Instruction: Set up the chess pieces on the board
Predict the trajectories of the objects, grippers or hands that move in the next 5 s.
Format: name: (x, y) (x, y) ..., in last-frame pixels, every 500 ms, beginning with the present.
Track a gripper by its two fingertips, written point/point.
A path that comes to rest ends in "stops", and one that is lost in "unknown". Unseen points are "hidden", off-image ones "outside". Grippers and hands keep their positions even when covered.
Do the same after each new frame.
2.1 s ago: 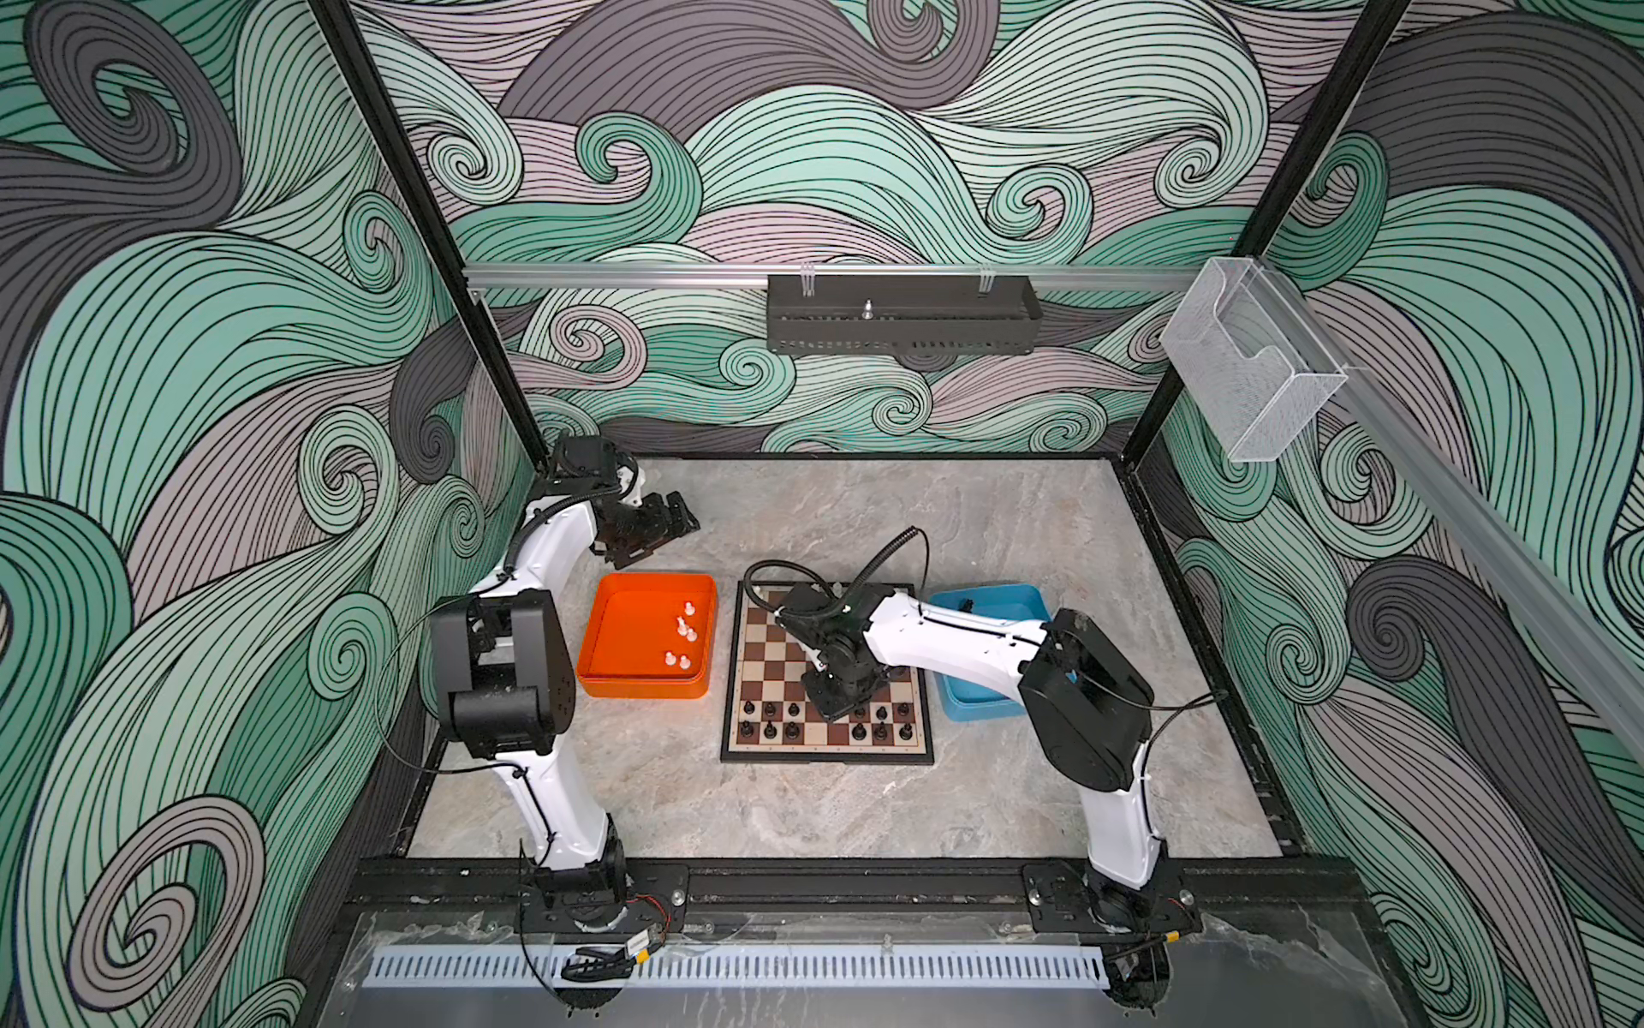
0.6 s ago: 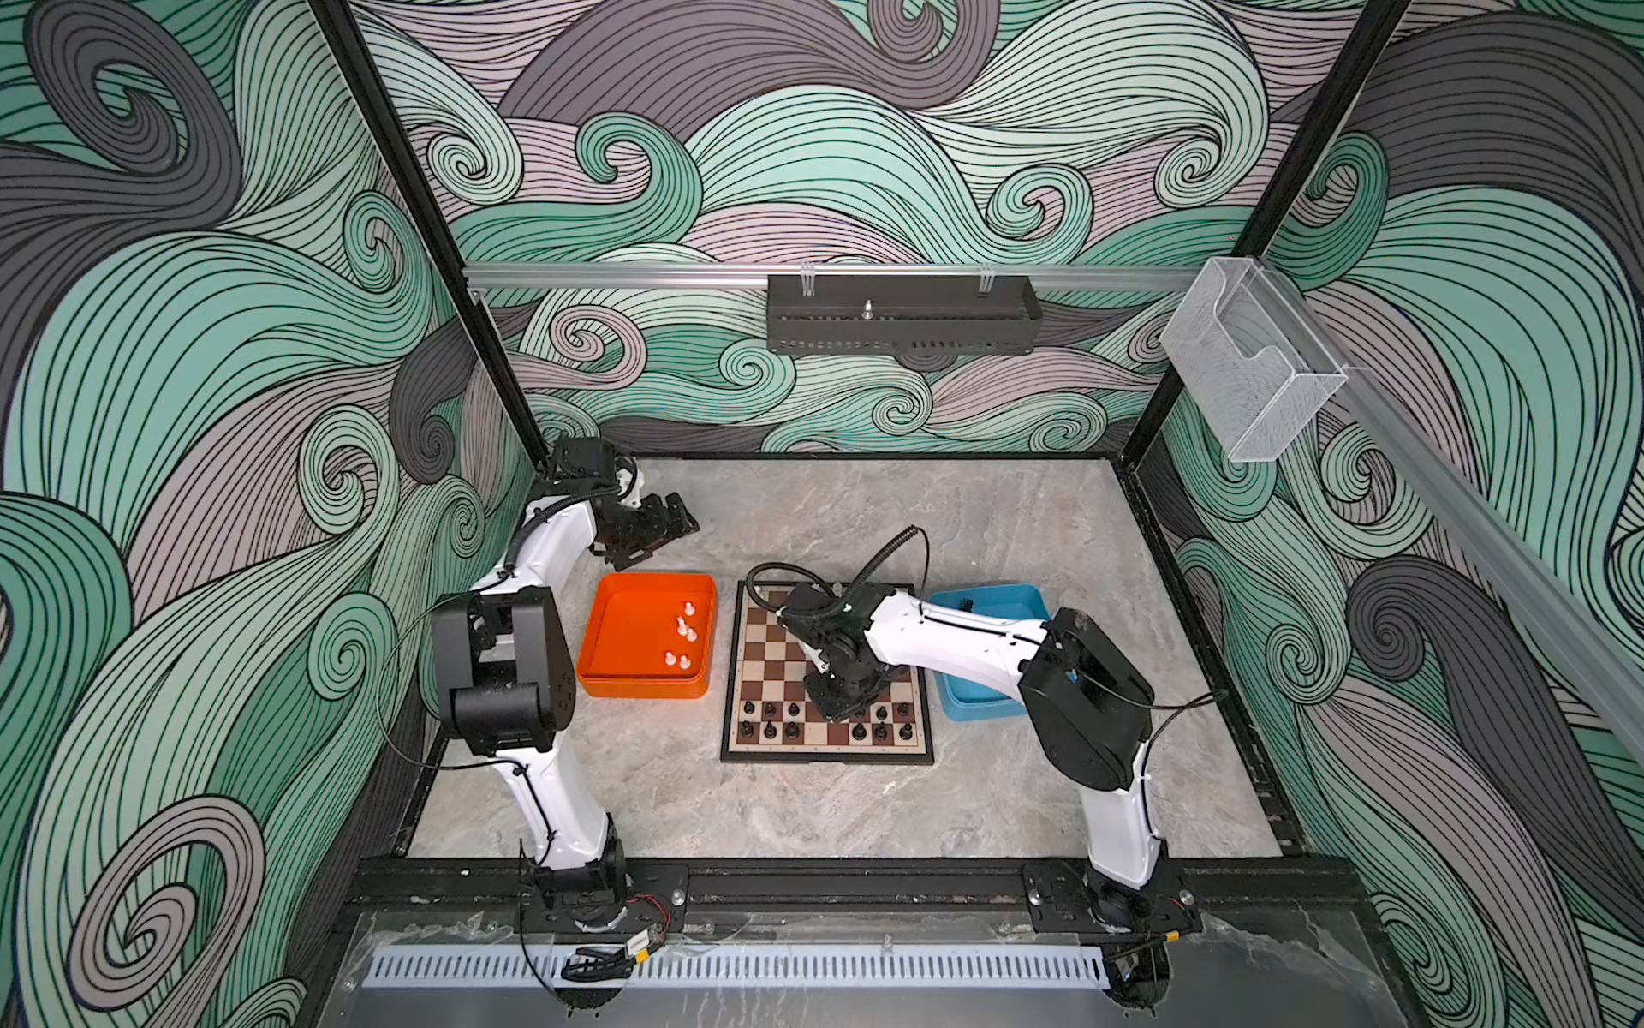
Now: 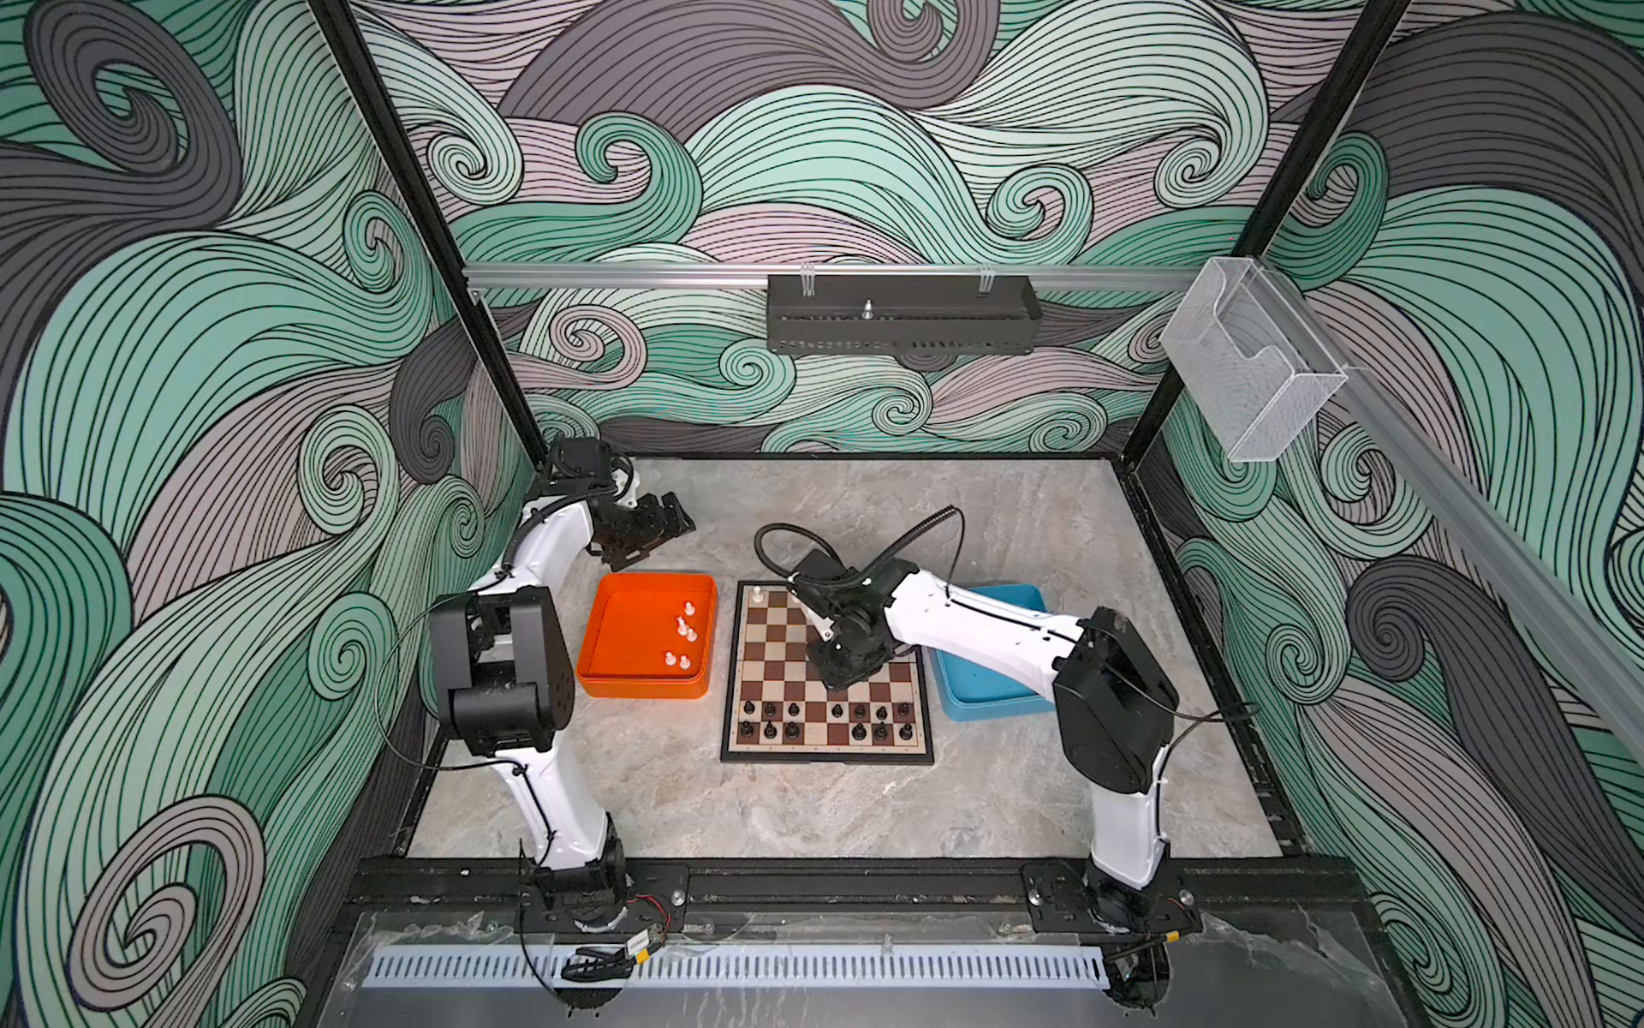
white knight: (681, 622) (681, 622) (681, 622) (681, 622) (681, 622) (681, 622) (681, 622) (680, 622) (677, 620) (691, 594) (763, 566)
robot's left gripper: (649, 552)/(693, 526) (627, 573)/(674, 547) (635, 617)/(670, 600) (655, 625)/(686, 612) (665, 623)/(688, 614) (672, 624)/(691, 617) (674, 627)/(687, 622) (676, 627)/(683, 625) (675, 627)/(679, 626) (683, 580)/(687, 579) (769, 567)/(771, 567)
robot's right gripper: (830, 681)/(846, 673) (866, 602)/(927, 588) (920, 623)/(982, 618) (931, 625)/(991, 622) stops

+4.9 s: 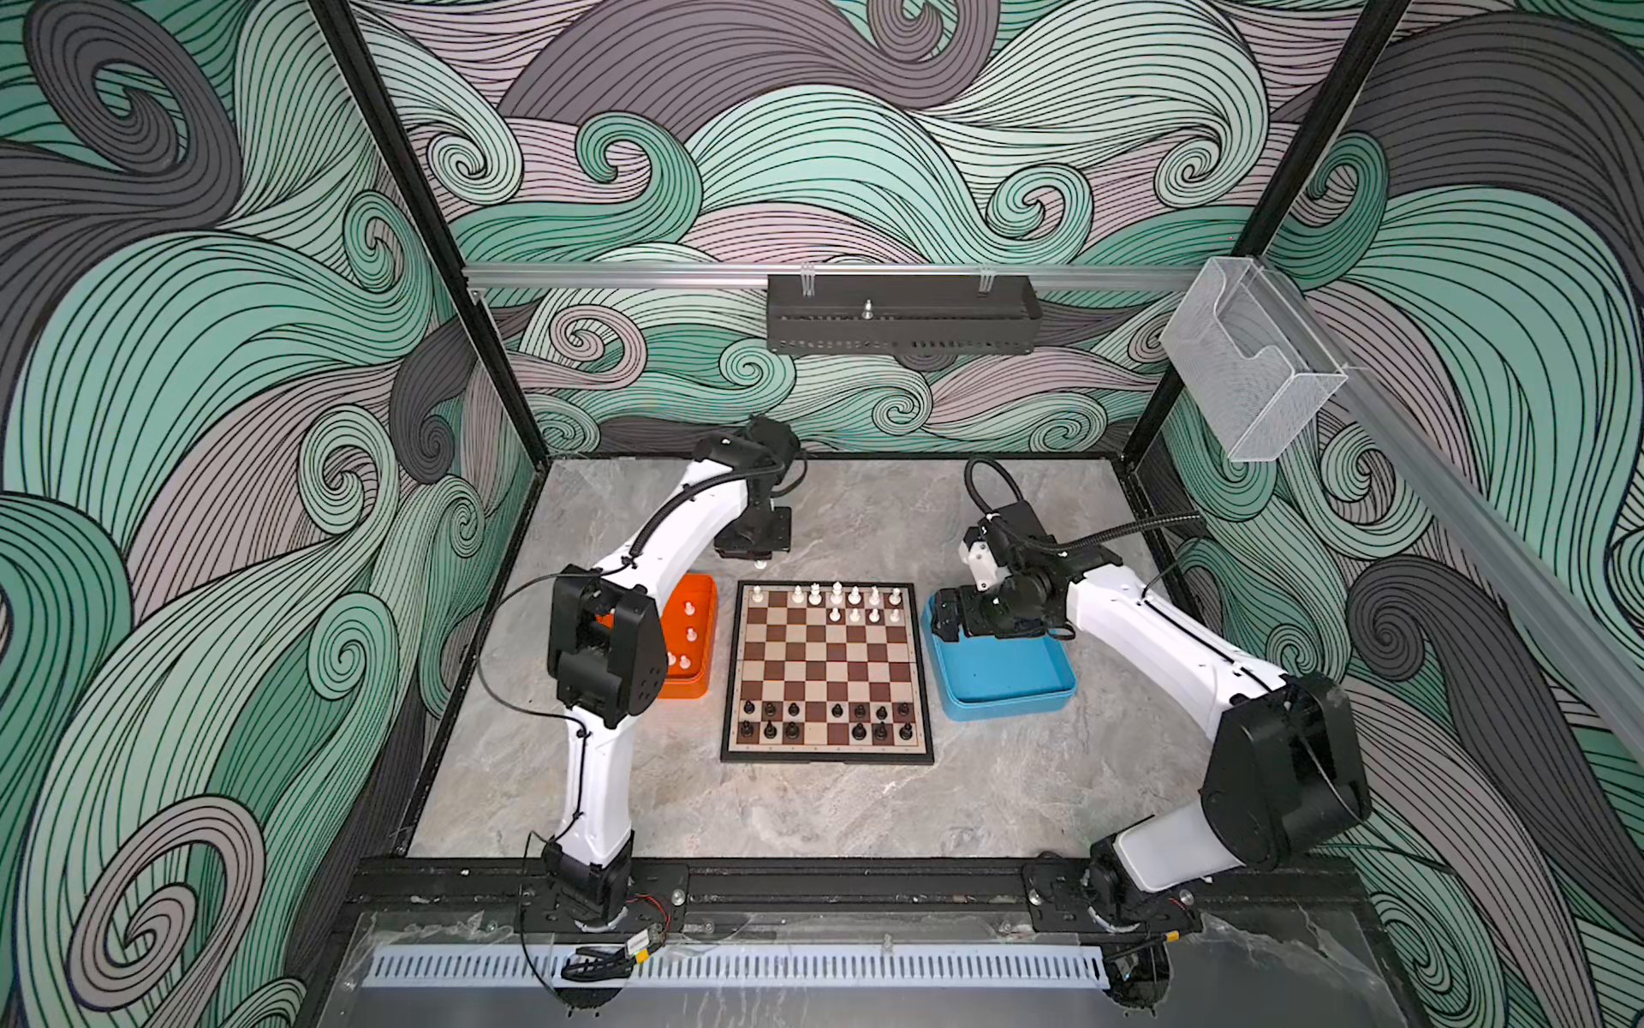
white knight: (760, 563) (776, 581) (778, 591) stops
robot's left gripper: (757, 557)/(760, 557) (775, 579)/(778, 579) (778, 586)/(781, 587) (778, 592)/(781, 593) (777, 593)/(780, 593) (777, 593)/(780, 593) (776, 593)/(780, 593) (774, 594)/(785, 595) (773, 594)/(785, 596) (771, 593)/(785, 595) (769, 582)/(786, 583)

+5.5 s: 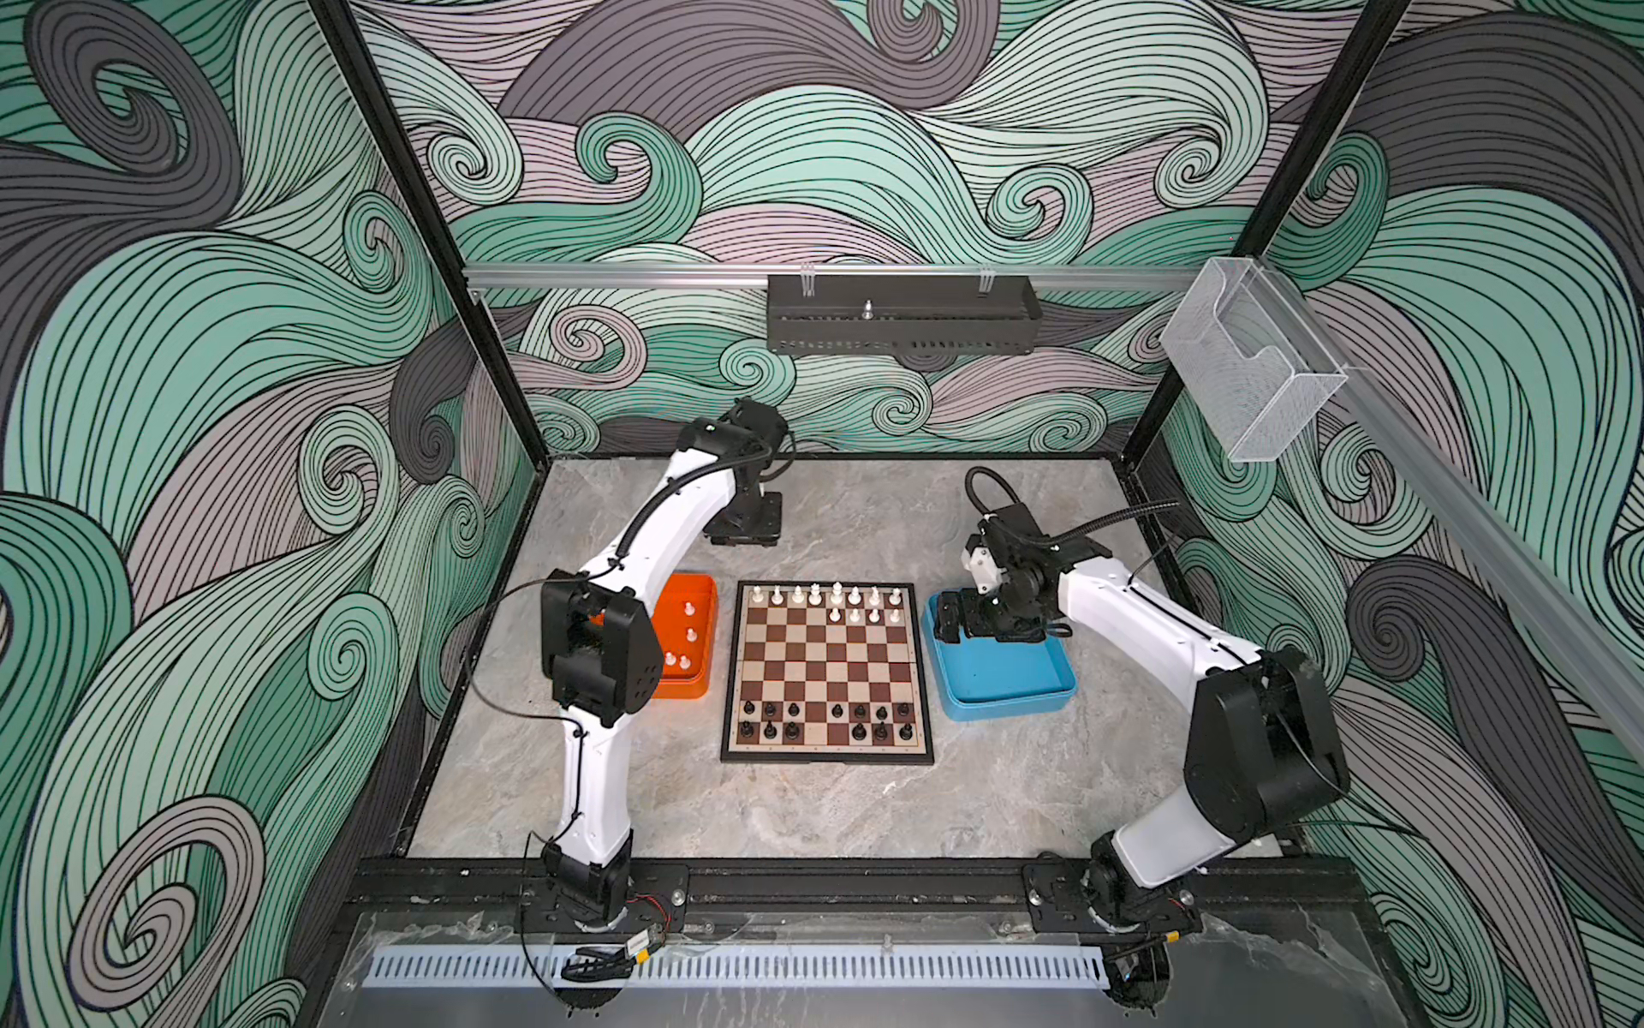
white pawn: (670, 658) (670, 658) (670, 658) (670, 658) (670, 658) (672, 654) (678, 632) (683, 610) (712, 604) (755, 609) (760, 612)
robot's left gripper: (735, 542)/(765, 543) (621, 604)/(686, 588) (632, 661)/(685, 647) (650, 662)/(684, 653) (657, 658)/(680, 653) (661, 660)/(675, 656) (664, 659)/(668, 658) (666, 620)/(669, 619) (734, 589)/(737, 589) (753, 609)/(757, 610) (759, 609)/(763, 610)
robot's right gripper: (936, 634)/(996, 633) (934, 606)/(995, 607) (940, 609)/(1001, 609) (919, 604)/(974, 606) (907, 597)/(958, 599) (906, 596)/(956, 598) (906, 596)/(956, 598) (909, 594)/(959, 594) stops

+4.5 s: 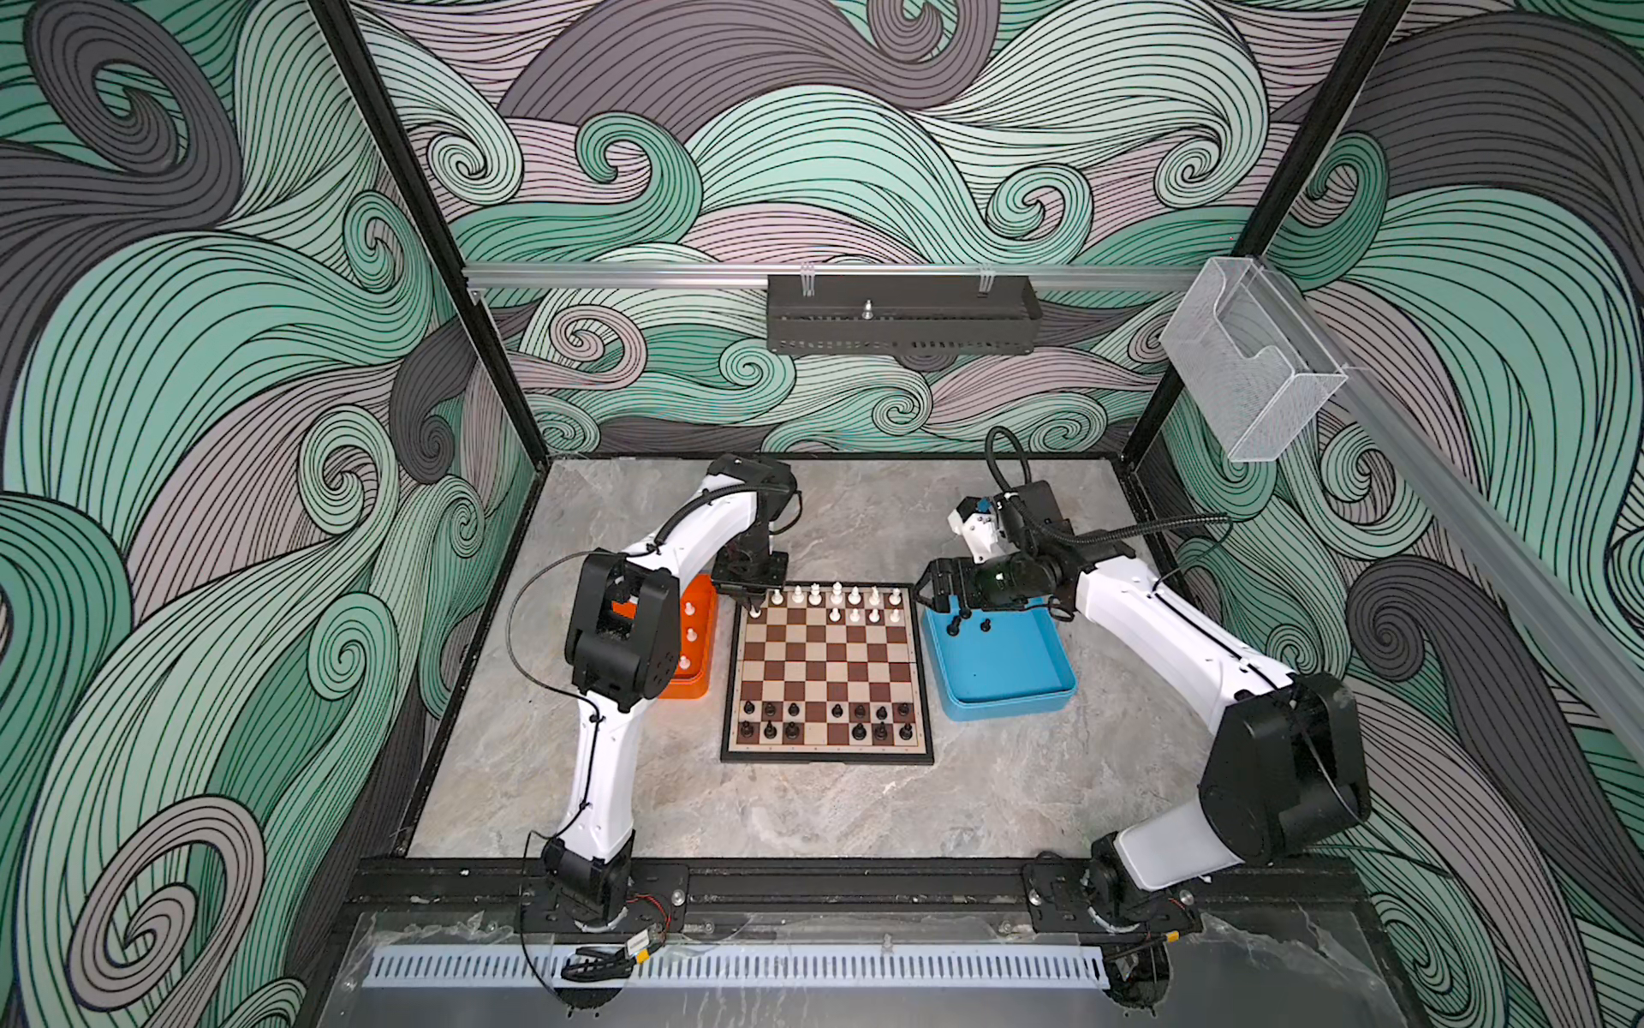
robot's left gripper: (753, 609)/(757, 610) (759, 609)/(763, 610) (755, 612)/(760, 612) (753, 612)/(760, 613) (753, 612)/(760, 614) (751, 613)/(761, 614) (750, 608)/(766, 610) (743, 595)/(768, 598) (694, 575)/(747, 574) (622, 605)/(685, 584) (618, 597)/(678, 573)
robot's right gripper: (914, 595)/(965, 594) (918, 596)/(969, 596) (919, 596)/(970, 596) (919, 596)/(971, 596) (919, 597)/(971, 596) (919, 597)/(971, 596) (919, 597)/(971, 596) (921, 598)/(973, 598) (941, 575)/(1000, 579) (963, 586)/(1019, 595) (957, 599)/(993, 603)

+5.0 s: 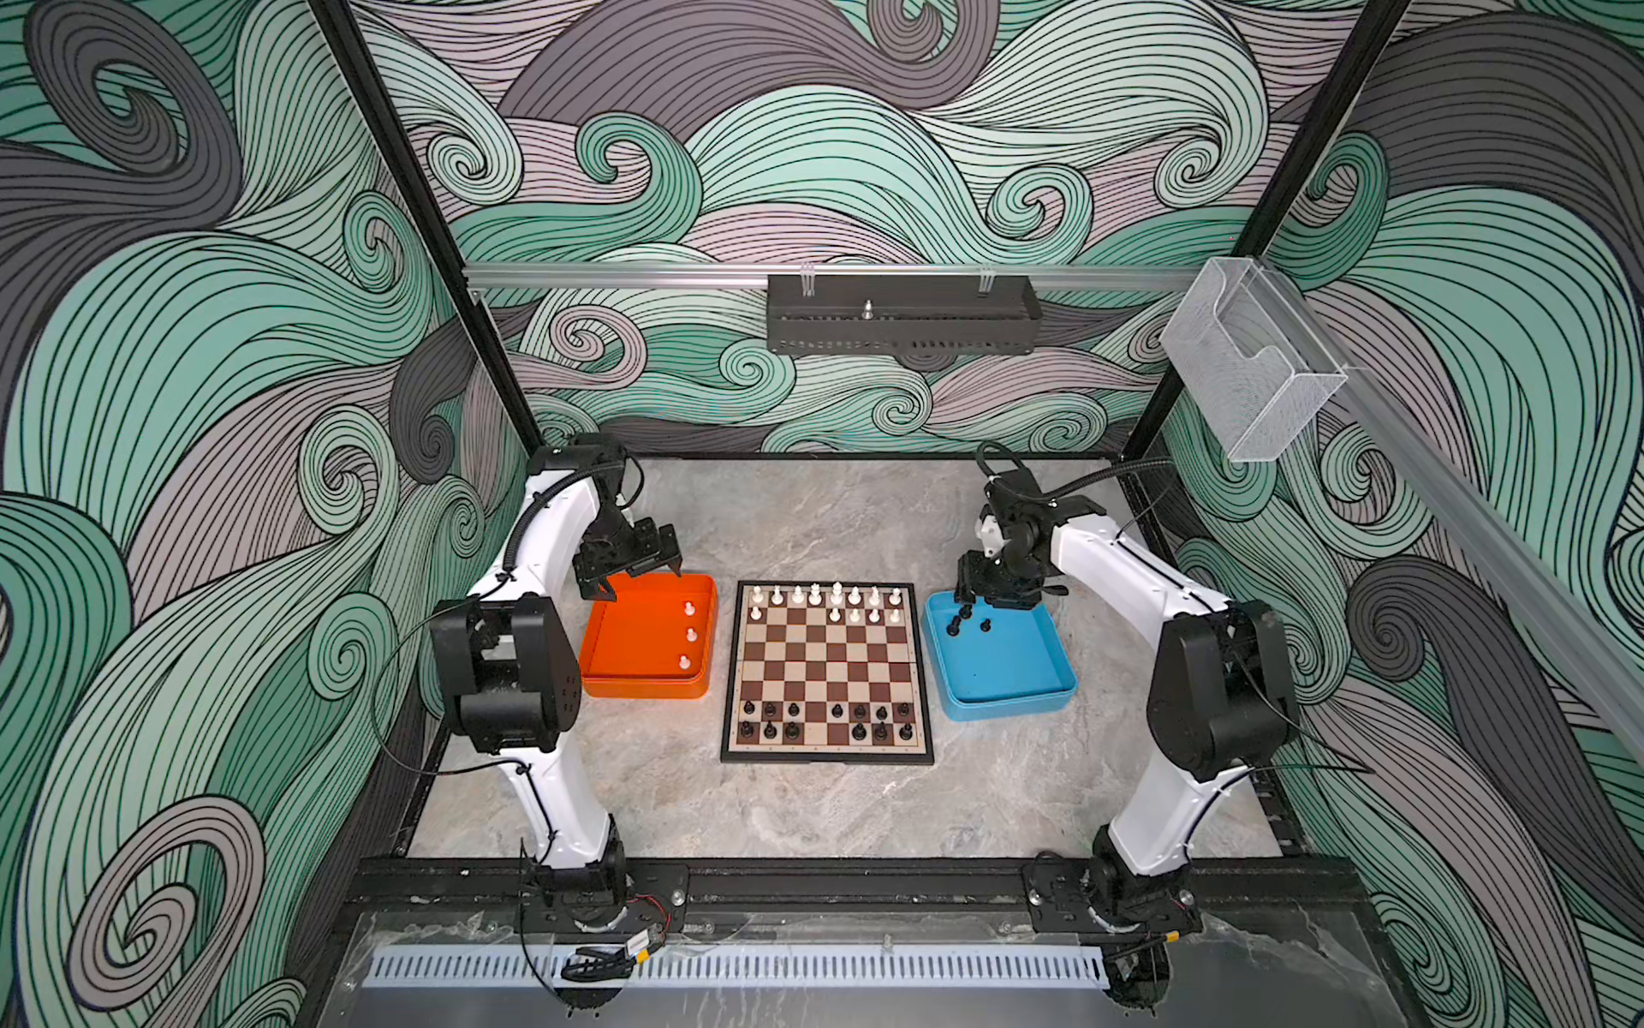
robot's right gripper: (957, 599)/(993, 603) (953, 610)/(985, 613) (969, 602)/(999, 609) (973, 608)/(995, 613) (975, 612)/(995, 618) (978, 614)/(999, 619) (979, 620)/(998, 624) (980, 623)/(994, 626) (981, 621)/(991, 623) stops

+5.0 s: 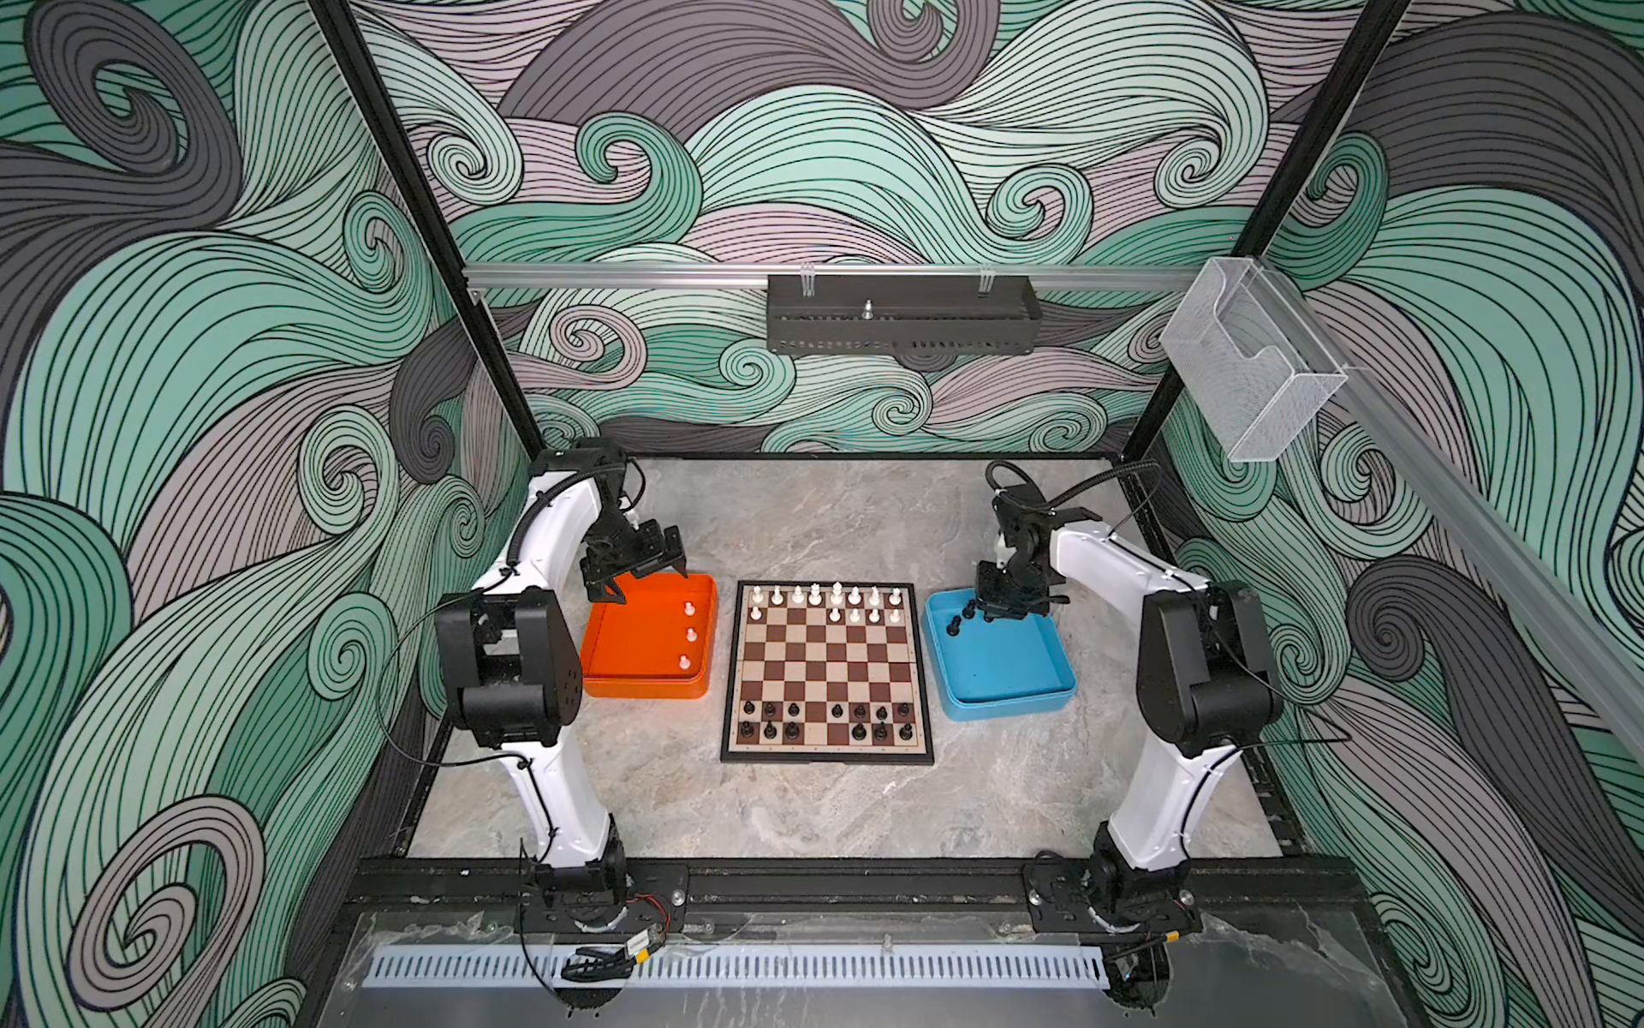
black pawn: (989, 617) (977, 611) (928, 635) (857, 666) (829, 686) (817, 702) stops
robot's left gripper: (628, 600)/(685, 574) (625, 602)/(683, 575) (629, 578)/(685, 552) (635, 560)/(688, 535) (611, 563)/(663, 535) stops
robot's right gripper: (988, 612)/(994, 614) (983, 605)/(990, 606) (922, 621)/(930, 619) (843, 651)/(851, 648) (816, 686)/(824, 682) (812, 701)/(819, 697) stops

